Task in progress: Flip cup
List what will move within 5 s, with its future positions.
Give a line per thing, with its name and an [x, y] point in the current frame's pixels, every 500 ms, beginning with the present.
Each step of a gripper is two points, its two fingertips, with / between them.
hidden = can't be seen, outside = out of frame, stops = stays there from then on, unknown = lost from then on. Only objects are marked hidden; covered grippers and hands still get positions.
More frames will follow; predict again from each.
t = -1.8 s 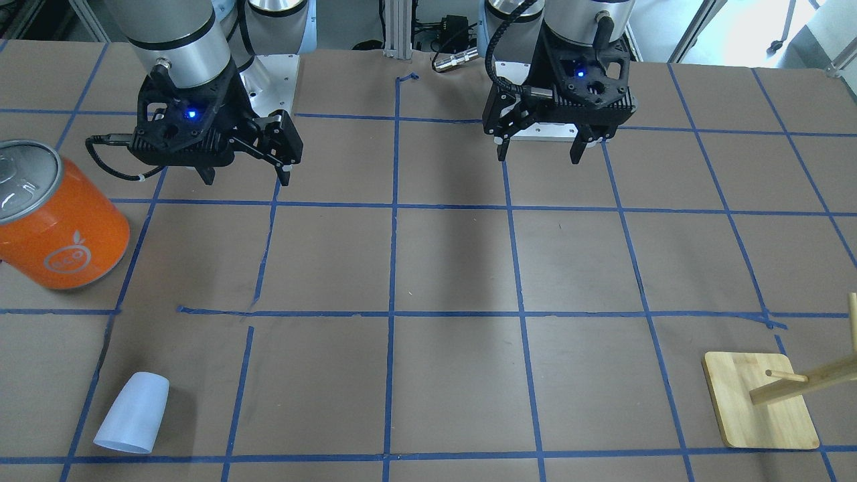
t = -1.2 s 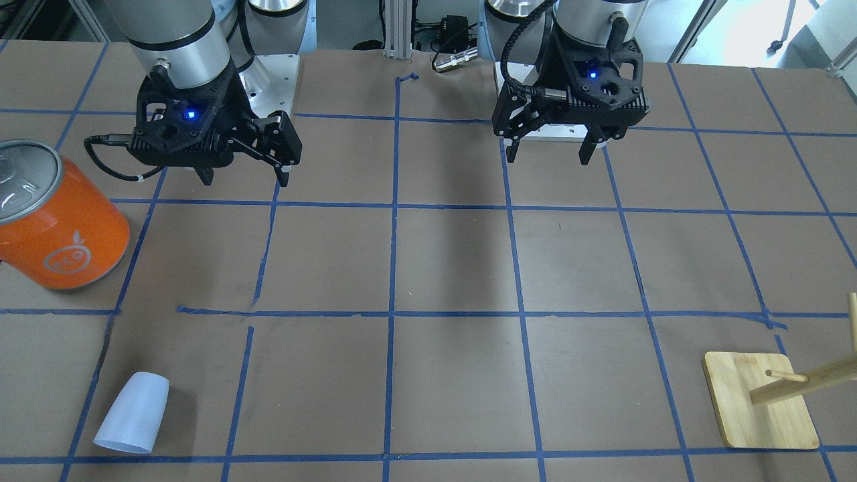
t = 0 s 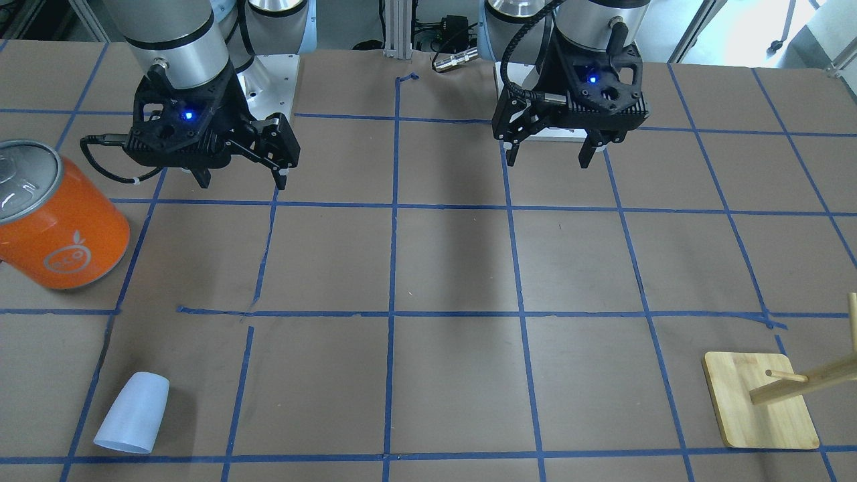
robot's right gripper: [280, 185]/[211, 183] [274, 189]/[205, 187] [151, 259]/[79, 253] [142, 368]/[76, 365] [158, 394]/[98, 393] [159, 410]/[100, 409] [158, 420]/[98, 419] [154, 428]/[93, 427] [158, 427]/[100, 426] [156, 422]/[121, 421] [144, 419]/[132, 419]

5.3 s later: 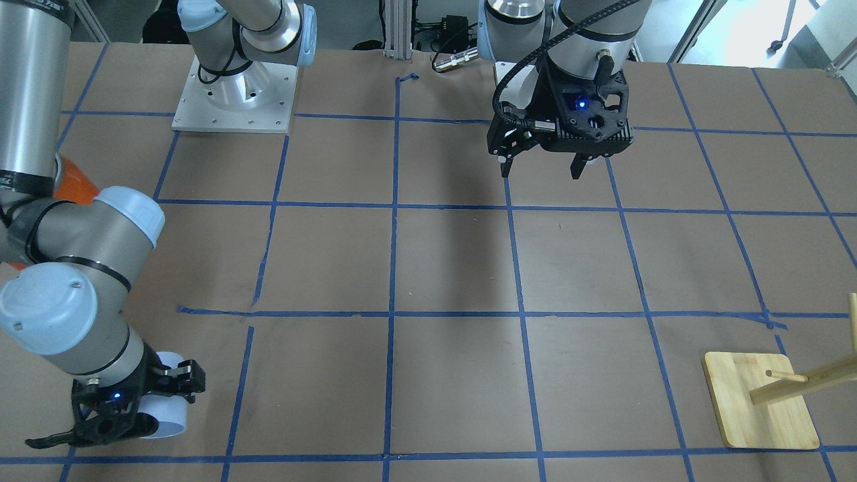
light blue cup: [159, 398] [297, 370] [331, 351] [352, 334] [372, 325] [390, 320] [401, 317] [409, 314] [417, 312] [424, 314] [432, 315]
robot's right gripper: [175, 403]/[162, 405] [275, 374]/[264, 380] [359, 339]/[352, 347] [365, 325]/[360, 334] [376, 321]/[372, 330] [391, 315]/[389, 325] [403, 321]/[403, 331] [415, 314]/[415, 323] [425, 315]/[425, 325] [430, 317]/[431, 326] [438, 308]/[438, 330]

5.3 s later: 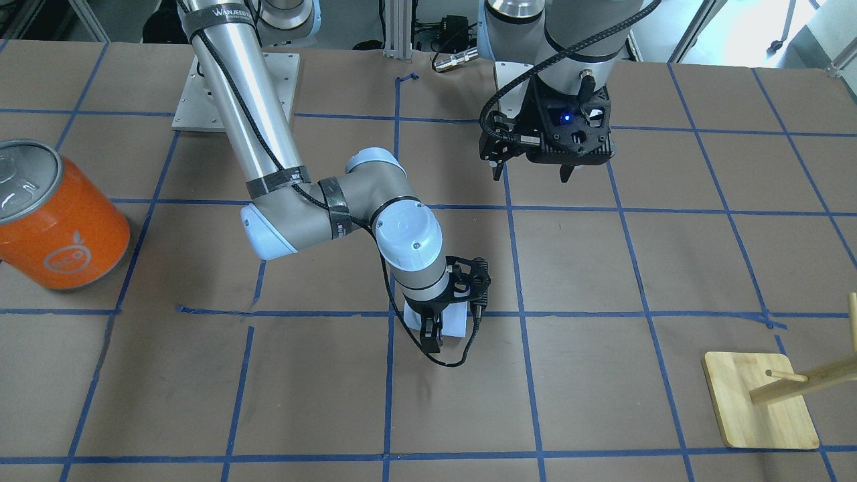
robot's left gripper: [559, 178]/[497, 177] [559, 179]/[497, 177] [559, 179]/[497, 177] [561, 194]/[498, 188] [554, 225]/[495, 210] [544, 265]/[490, 244] [517, 291]/[468, 268] [511, 318]/[468, 292] [491, 318]/[457, 296] [473, 306]/[443, 289] [461, 305]/[434, 289]
robot's right gripper: [440, 298]/[438, 338] [428, 303]/[423, 350] [406, 293]/[395, 344] [352, 275]/[332, 321] [261, 218]/[214, 266] [238, 201]/[169, 229] [216, 192]/[141, 199] [220, 193]/[145, 196] [221, 194]/[146, 197] [223, 195]/[149, 198] [233, 194]/[160, 199]

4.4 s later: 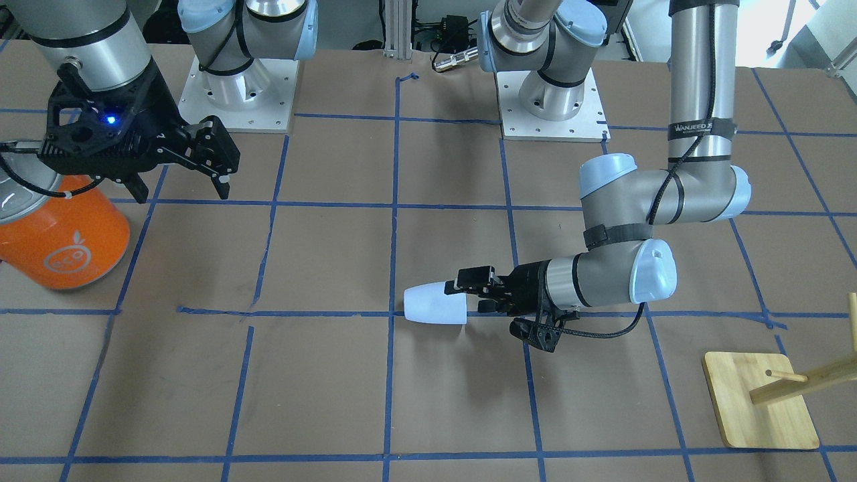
light blue cup: [437, 304] [437, 304] [436, 304] [435, 304] [435, 304] [439, 304] [444, 305] [460, 308] [543, 331] [609, 351] [619, 362]
robot's left gripper: [477, 308]/[445, 290] [464, 305]/[436, 289] [452, 300]/[428, 286] [443, 296]/[422, 283] [433, 292]/[415, 281] [424, 288]/[417, 283] [421, 285]/[420, 284] [453, 294]/[451, 293] [520, 309]/[517, 308] [586, 328]/[583, 328] [614, 341]/[611, 340]
robot's right gripper: [223, 195]/[148, 198] [228, 194]/[155, 198] [241, 196]/[169, 201] stops

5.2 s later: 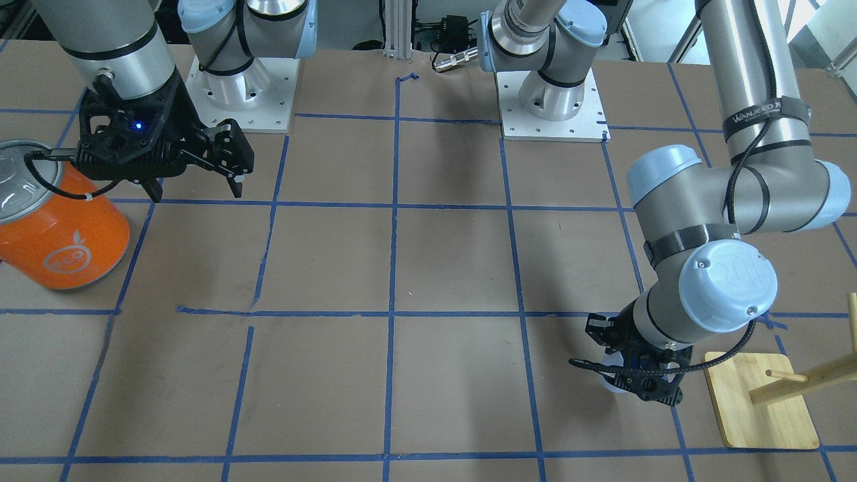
robot's left gripper: [613, 348]/[610, 347] [605, 350]/[602, 349] [600, 349]/[597, 348] [598, 353]/[595, 352] [606, 355]/[586, 348] [642, 350]/[589, 334] [651, 266]/[584, 260] [610, 166]/[542, 169] [601, 165]/[535, 171] [582, 166]/[516, 170] [569, 162]/[505, 165]
robot's right gripper: [236, 193]/[164, 197] [237, 193]/[164, 197] [237, 192]/[164, 196] [237, 192]/[165, 196] [237, 192]/[165, 196] [237, 192]/[164, 196] [237, 191]/[164, 195] [237, 191]/[165, 195] [249, 190]/[177, 196] [263, 187]/[191, 195] [263, 184]/[192, 192]

